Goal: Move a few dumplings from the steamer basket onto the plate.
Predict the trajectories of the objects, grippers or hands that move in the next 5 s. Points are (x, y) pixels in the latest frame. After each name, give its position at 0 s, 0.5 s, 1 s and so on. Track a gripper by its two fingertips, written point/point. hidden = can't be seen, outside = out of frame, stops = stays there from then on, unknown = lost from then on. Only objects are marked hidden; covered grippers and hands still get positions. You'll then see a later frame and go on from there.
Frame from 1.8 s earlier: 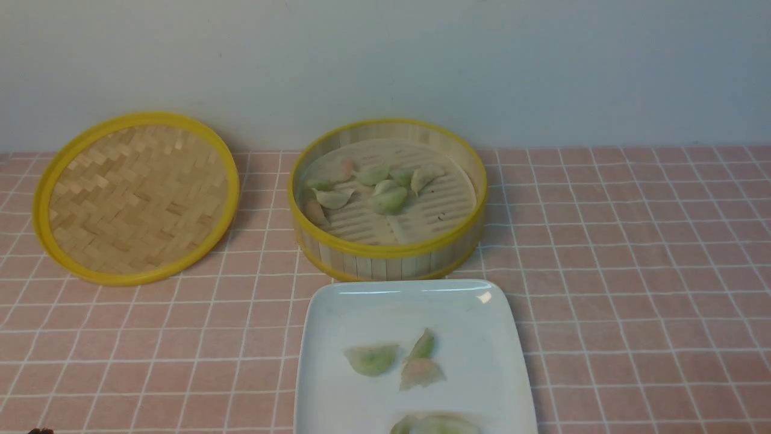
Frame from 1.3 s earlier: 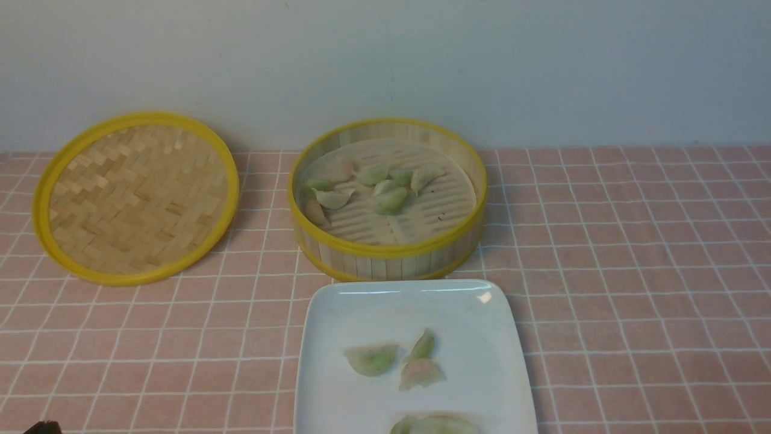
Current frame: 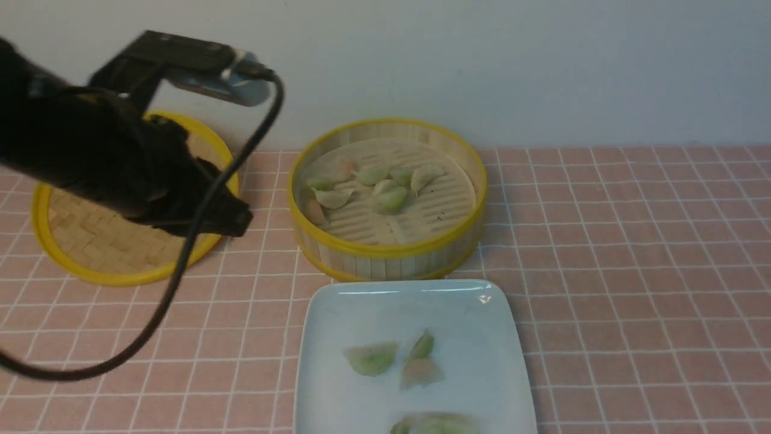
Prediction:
green dumpling: (389, 200) hidden hidden hidden hidden hidden (372, 426) stops
pale dumpling: (385, 188) hidden hidden hidden hidden hidden (335, 409) stops
robot's left gripper: (237, 225)/(237, 225) (358, 173)/(364, 178) (377, 187)/(403, 207) (379, 200)/(396, 211) (339, 137)/(361, 148) (318, 397)/(341, 414) (337, 376)/(376, 402) (267, 226)/(268, 227) (128, 189)/(128, 189) (110, 180)/(110, 180) (110, 180)/(110, 180)
robot's right gripper: outside outside outside outside outside outside (710, 219)/(710, 219) (522, 110)/(523, 110) (408, 181)/(427, 172) (401, 205)/(420, 195) (415, 180)/(421, 176)

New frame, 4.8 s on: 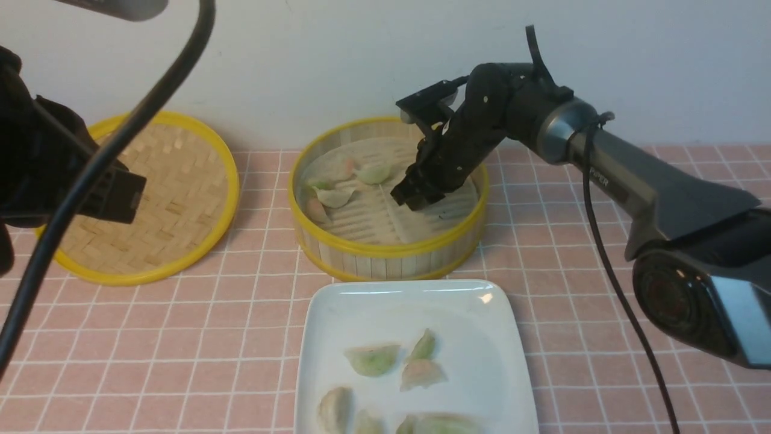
green dumpling: hidden hidden (468, 336) (500, 356) stops
robot's left gripper: (110, 180)/(110, 180) (110, 180)/(110, 180) (110, 180)/(110, 180) (110, 180)/(110, 180) (119, 174)/(119, 174) (151, 136)/(151, 136) outside (22, 280)/(22, 280) (42, 326)/(42, 326) (51, 429)/(51, 429) outside
robot's right gripper: (412, 202)/(417, 198) (440, 149)/(447, 146) (482, 358)/(489, 353) (459, 350)/(505, 327) outside outside outside stops

